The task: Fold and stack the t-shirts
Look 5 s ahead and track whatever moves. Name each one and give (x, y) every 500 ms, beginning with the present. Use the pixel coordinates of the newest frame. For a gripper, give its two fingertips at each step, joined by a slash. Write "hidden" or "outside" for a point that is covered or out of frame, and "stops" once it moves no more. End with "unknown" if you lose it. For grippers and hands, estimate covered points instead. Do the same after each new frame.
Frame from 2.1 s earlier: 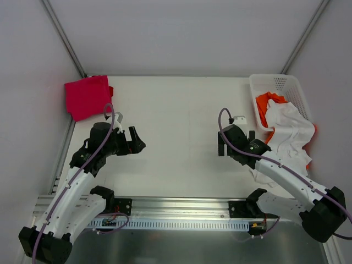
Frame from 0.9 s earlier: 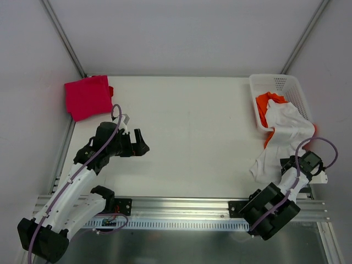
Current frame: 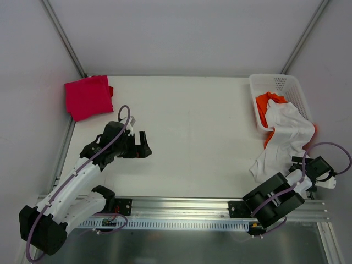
white t-shirt: (284, 141) (284, 141) (284, 141) (284, 141) (285, 139) (270, 130) (226, 136) (183, 146) (180, 139) stops
robot's left gripper: (133, 152)/(151, 151) (133, 152)/(151, 152) (133, 152)/(151, 152) (133, 152)/(151, 152) (133, 151)/(151, 151) (131, 148)/(149, 148) (118, 143)/(137, 142) (106, 142)/(126, 139) stops
robot's right gripper: (295, 161)/(293, 178) (292, 169)/(292, 172) (296, 169)/(295, 173) (294, 172)/(294, 172) (294, 149)/(294, 149) (236, 102)/(236, 102) (156, 123)/(156, 123) (128, 115)/(128, 115) (138, 86)/(153, 90) (198, 91)/(217, 98) (226, 127)/(244, 136)

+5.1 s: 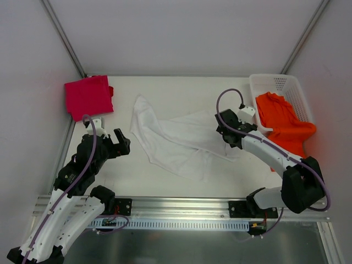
white t-shirt: (180, 139) (180, 139) (180, 139) (180, 138) (179, 137) (177, 139) (186, 150) (186, 152) (186, 152) (187, 150) (187, 132)
robot's left gripper: (108, 143)/(129, 140) (109, 143)/(130, 140) (109, 143)/(130, 140) (110, 143)/(130, 140) (112, 144)/(132, 141) (119, 143)/(139, 141) (133, 116)/(153, 113) (147, 105)/(162, 104) (152, 108)/(160, 107) (158, 108)/(158, 108) (139, 98)/(139, 99)
robot's right gripper: (226, 128)/(244, 137) (225, 133)/(238, 140) (227, 134)/(233, 137) (227, 131)/(227, 131) (220, 110)/(220, 110) (213, 112)/(214, 112) (226, 121)/(226, 121) (225, 132)/(226, 132) (225, 132)/(225, 132) (225, 131)/(225, 131) (248, 120)/(248, 120)

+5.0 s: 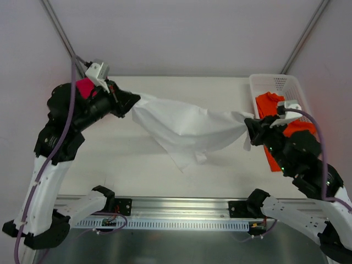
white t-shirt: (187, 128) (184, 182) (187, 192) (190, 183) stops
robot's left gripper: (140, 95)/(140, 95) (109, 162)/(109, 163) (143, 129)/(144, 129) (133, 143)/(149, 140) (161, 154)/(178, 160) (167, 188)/(184, 198) (168, 188)/(186, 198) (173, 188)/(190, 199) (170, 189)/(188, 199) (168, 189)/(185, 199) (167, 190)/(185, 199)
robot's right gripper: (247, 118)/(247, 118) (271, 165)/(271, 165) (257, 153)/(257, 152) (243, 149)/(244, 149) (240, 142)/(241, 142) (222, 146)/(227, 145) (220, 142)/(241, 143) (221, 159)/(241, 162) (218, 163)/(237, 166) (220, 162)/(237, 164) (221, 159)/(240, 161)

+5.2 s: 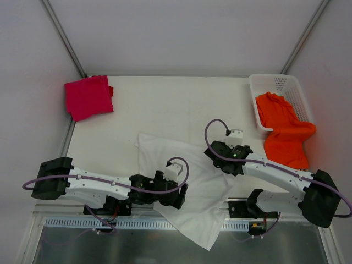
white t-shirt: (188, 183) (188, 183) (188, 183) (188, 183) (188, 183) (188, 183) (188, 183) (188, 183) (190, 184) (185, 176) (183, 169)
robot's left gripper: (167, 190)/(184, 199) (167, 190)/(184, 199) (167, 190)/(185, 199) (167, 191)/(185, 200) (195, 225)/(210, 241) (192, 229)/(206, 247) (198, 226)/(209, 248) (202, 222)/(210, 239) (219, 217)/(220, 217) (191, 206)/(191, 207) (172, 182)/(172, 183)
robot's right gripper: (222, 158)/(241, 161) (225, 157)/(243, 160) (227, 159)/(238, 161) (230, 161)/(230, 161) (231, 160)/(231, 160) (232, 162)/(232, 162) (231, 162)/(231, 162) (231, 163)/(231, 163) (230, 164)/(230, 164) (228, 161)/(228, 161) (233, 150)/(233, 150)

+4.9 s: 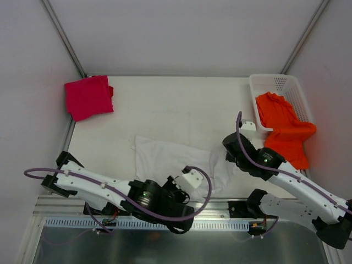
white t-shirt: (181, 170) (190, 165) (172, 151) (149, 150) (151, 169) (196, 179) (201, 159) (207, 140) (211, 118) (206, 144) (202, 169)
robot's left gripper: (176, 190)/(176, 191) (148, 157)/(148, 158) (101, 116)/(101, 116) (45, 118)/(44, 119) (37, 158)/(36, 159) (123, 141)/(123, 142) (147, 162)/(147, 163) (206, 118)/(206, 119) (154, 94)/(155, 95) (114, 152)/(114, 153) (118, 161)/(118, 162)
robot's right gripper: (230, 150)/(230, 150) (242, 142)/(242, 142) (268, 128)/(268, 128) (225, 109)/(225, 109) (288, 149)/(288, 149) (252, 101)/(252, 101) (222, 102)/(222, 102) (229, 103)/(229, 103) (248, 109)/(248, 109) (275, 128)/(275, 128) (281, 144)/(281, 144)

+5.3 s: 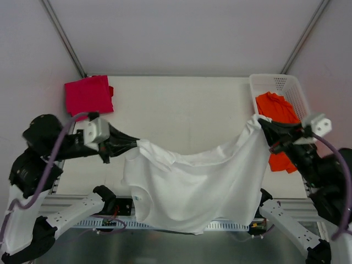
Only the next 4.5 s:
white t-shirt: (199, 183) (193, 166) (187, 149) (188, 127) (188, 126) (188, 126) (187, 126) (186, 126) (185, 126) (179, 126)
robot's left gripper: (143, 140)/(143, 141) (163, 115)/(163, 115) (156, 99)/(157, 100) (140, 82)/(150, 85) (118, 68)/(136, 70) (142, 104)/(162, 106) (150, 129)/(169, 131) (154, 136)/(167, 138) (156, 144)/(163, 145) (131, 142)/(146, 142)
robot's right gripper: (260, 117)/(260, 117) (235, 112)/(235, 112) (232, 102)/(232, 102) (227, 91)/(241, 89) (240, 90)/(258, 89) (224, 107)/(246, 108) (222, 130)/(241, 131) (230, 136)/(230, 136) (233, 137)/(233, 137) (236, 139)/(236, 139)

